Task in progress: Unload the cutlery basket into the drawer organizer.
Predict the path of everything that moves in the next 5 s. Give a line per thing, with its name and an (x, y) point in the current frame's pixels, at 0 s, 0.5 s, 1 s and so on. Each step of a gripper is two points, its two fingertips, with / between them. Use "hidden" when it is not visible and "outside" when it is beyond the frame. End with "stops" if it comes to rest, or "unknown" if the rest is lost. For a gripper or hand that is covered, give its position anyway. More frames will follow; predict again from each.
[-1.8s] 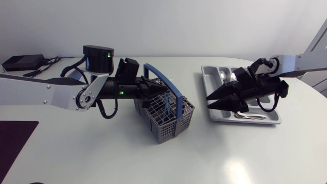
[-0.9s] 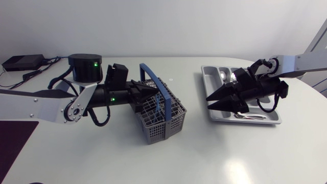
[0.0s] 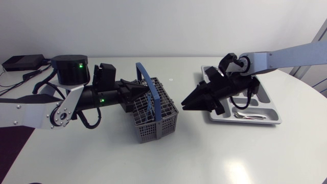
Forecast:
grey cutlery basket with blue handle: (153, 106) (147, 105) (140, 104) (136, 103) stops
blue chopstick: (150, 106) (143, 104) (135, 101) (129, 93) (123, 78) (120, 67) (125, 68) (130, 70) stops
blue chopstick: (148, 109) (141, 108) (133, 107) (130, 106) (131, 106) stops
robot's left gripper: (149, 92)/(150, 93) (143, 93)/(145, 95) (130, 87)/(131, 88) (121, 80)/(123, 82) (120, 55)/(122, 56) (112, 37)/(114, 38) (120, 37)/(121, 38) (127, 42)/(129, 43) (131, 39)/(132, 40) stops
robot's right gripper: (182, 110)/(181, 105) (166, 113)/(166, 112) (161, 110)/(161, 110) (156, 109)/(156, 109) (155, 109)/(155, 109) (158, 111)/(159, 105) (160, 97)/(162, 83) (139, 88)/(141, 79) (132, 89)/(134, 82) (135, 77)/(138, 71) (128, 76)/(130, 73)

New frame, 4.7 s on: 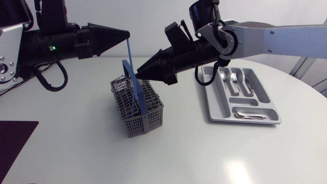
blue chopstick: (132, 68) (131, 69) (131, 69) (154, 62) (200, 55) (207, 65) (211, 72) (213, 77) (213, 86) (212, 95) (212, 99)
robot's left gripper: (131, 39)/(132, 40) (131, 39)/(132, 40) (128, 35)/(131, 38) (100, 27)/(109, 31) (113, 62)/(120, 70) (125, 86)/(127, 89) (132, 100)/(133, 102) (125, 89)/(126, 91) (123, 89)/(125, 91) (125, 92)/(126, 95) (130, 100)/(133, 106)
robot's right gripper: (134, 77)/(136, 72) (128, 77)/(128, 76) (128, 77)/(129, 77) (151, 73)/(151, 73) (196, 66)/(196, 65) (206, 73)/(206, 73) (209, 81)/(209, 80) (209, 81)/(210, 81) (219, 94)/(219, 94) (214, 93)/(215, 93) (206, 95)/(220, 96)

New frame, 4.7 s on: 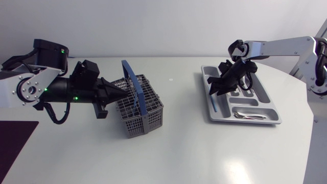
blue chopstick: (135, 105) (135, 105) (135, 105) (135, 105) (134, 105) (131, 106) (128, 105) (126, 100) (122, 84) (120, 74) (120, 69)
robot's left gripper: (128, 98)/(129, 100) (131, 98)/(135, 107) (135, 93)/(139, 104) (139, 96)/(140, 100) (139, 95)/(140, 97) (133, 96)/(134, 98) (128, 93)/(129, 94) (125, 85)/(126, 87) (118, 65)/(119, 67) (110, 37)/(111, 39) (117, 44)/(117, 45)
robot's right gripper: (210, 95)/(218, 96) (205, 97)/(220, 98) (204, 99)/(219, 99) (204, 100)/(219, 100) (204, 101)/(219, 101) (204, 101)/(219, 102) (204, 102)/(219, 102) (203, 100)/(217, 99) (202, 89)/(216, 85) (183, 84)/(194, 70) (140, 96)/(151, 76)

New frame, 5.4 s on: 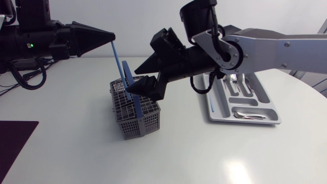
blue chopstick: (121, 70) (121, 71) (120, 69) (131, 65) (165, 60) (199, 54) (213, 64) (215, 84) (217, 104) stops
robot's left gripper: (117, 42)/(117, 43) (118, 42)/(118, 43) (114, 37)/(116, 39) (77, 18)/(81, 21) (115, 73)/(117, 75) (132, 106)/(133, 108) (122, 103)/(123, 104) (101, 70)/(103, 71) (101, 70)/(103, 71) (112, 70)/(114, 71) (121, 72)/(122, 72)
robot's right gripper: (124, 92)/(135, 73) (118, 85)/(122, 77) (120, 80)/(120, 79) (120, 82)/(121, 82) (161, 58)/(161, 57) (200, 62)/(200, 62) (207, 77)/(207, 77) (216, 95)/(216, 95) (210, 96)/(221, 97) (182, 100)/(190, 96) (161, 121)/(162, 121)

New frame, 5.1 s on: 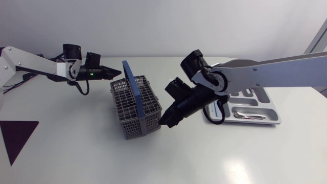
grey cutlery basket with blue handle: (136, 103) (135, 102) (136, 101) (141, 101) (143, 102) stops
robot's left gripper: (122, 74)/(123, 75) (121, 81)/(122, 81) (115, 89)/(116, 89) (114, 97)/(115, 98) (113, 99)/(114, 100) (117, 102)/(117, 103) (120, 105)/(121, 107) (108, 97)/(109, 99) (85, 81)/(99, 90) (63, 72)/(85, 82) (49, 72)/(74, 82)
robot's right gripper: (159, 125)/(159, 124) (155, 115)/(155, 115) (167, 98)/(167, 98) (174, 93)/(174, 93) (178, 97)/(178, 97) (174, 97)/(174, 97) (178, 95)/(178, 95) (185, 91)/(185, 91) (204, 84)/(220, 77) (230, 85)/(253, 78) (258, 87)/(287, 83)

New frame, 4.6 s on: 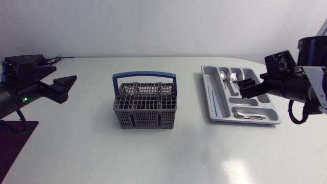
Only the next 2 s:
robot's left gripper: (59, 71)/(82, 82) (46, 71)/(72, 81) (39, 81)/(66, 87) (38, 97)/(66, 101) (42, 113)/(71, 115)
robot's right gripper: (236, 85)/(259, 78) (262, 89)/(291, 85) (277, 100)/(311, 94) (270, 106)/(305, 103) (259, 112)/(289, 112)

